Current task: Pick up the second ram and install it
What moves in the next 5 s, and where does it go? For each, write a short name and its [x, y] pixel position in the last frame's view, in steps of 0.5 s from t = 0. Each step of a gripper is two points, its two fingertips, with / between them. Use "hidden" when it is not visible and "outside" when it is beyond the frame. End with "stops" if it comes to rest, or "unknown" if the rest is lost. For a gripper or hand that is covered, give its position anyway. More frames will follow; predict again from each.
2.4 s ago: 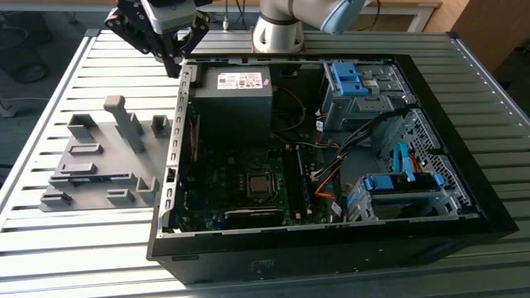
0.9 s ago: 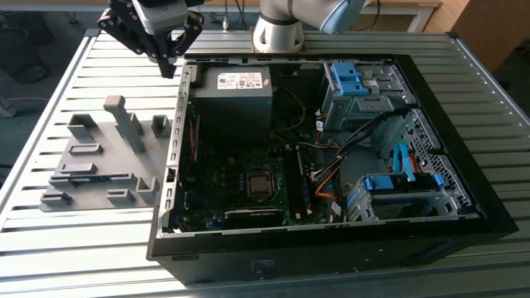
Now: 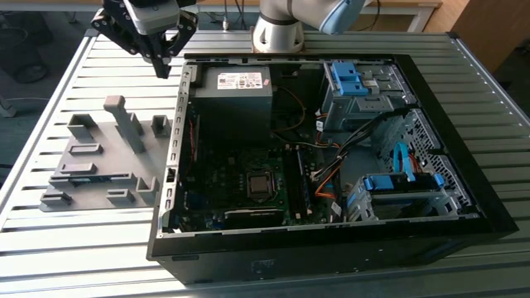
gripper: [167, 77]/[167, 77] [165, 77]/[164, 77] [162, 77]/[162, 77] [160, 77]/[160, 77] [158, 77]/[157, 77] [155, 77]/[155, 77] [151, 77]/[151, 77] [147, 77]/[146, 77] [143, 77]/[143, 77] [140, 77]/[140, 77] [137, 77]/[137, 77]

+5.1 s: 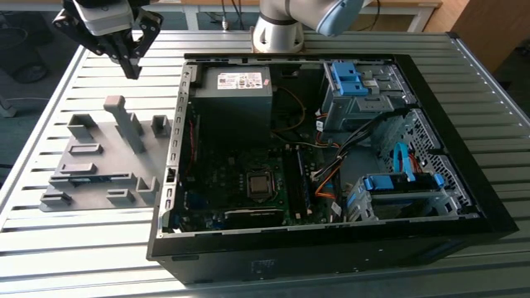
gripper: [137, 77]/[136, 77] [134, 77]/[134, 77] [132, 77]/[132, 77] [130, 77]/[130, 77] [127, 77]/[127, 77] [124, 78]/[123, 78] [118, 80]/[118, 80] [113, 82]/[112, 82] [107, 83]/[107, 83] [99, 84]/[99, 84] [90, 86]/[90, 86]

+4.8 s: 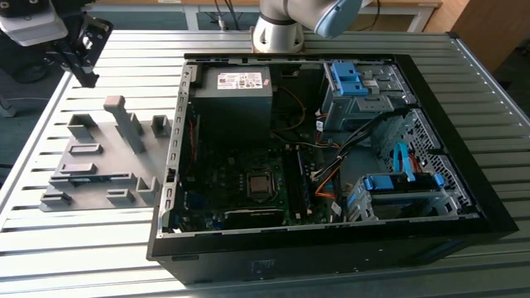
gripper: [94, 85]/[94, 85] [86, 89]/[85, 89] [78, 91]/[78, 91] stops

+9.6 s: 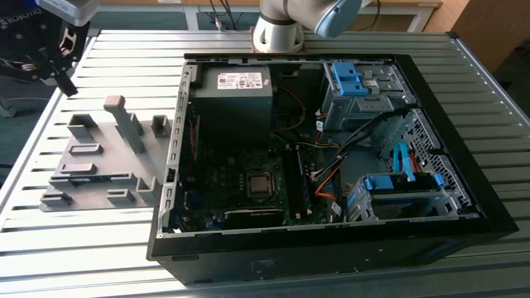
gripper: [73, 93]/[73, 93] [72, 93]/[72, 93] [67, 93]/[66, 94] [65, 93]/[65, 93] [65, 93]/[65, 93] [65, 94]/[64, 94] [65, 94]/[64, 94] [62, 95]/[62, 95] [56, 95]/[56, 95] stops

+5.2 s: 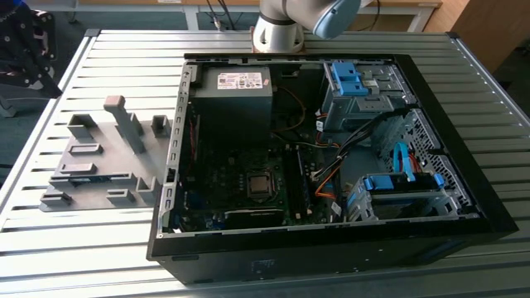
gripper: [56, 96]/[55, 96] [53, 97]/[52, 97] [48, 97]/[48, 98] [48, 98]/[48, 99] [45, 99]/[45, 100] [45, 99]/[44, 100] [45, 101]/[40, 108] [46, 104]/[41, 112] [49, 105]/[42, 116] stops

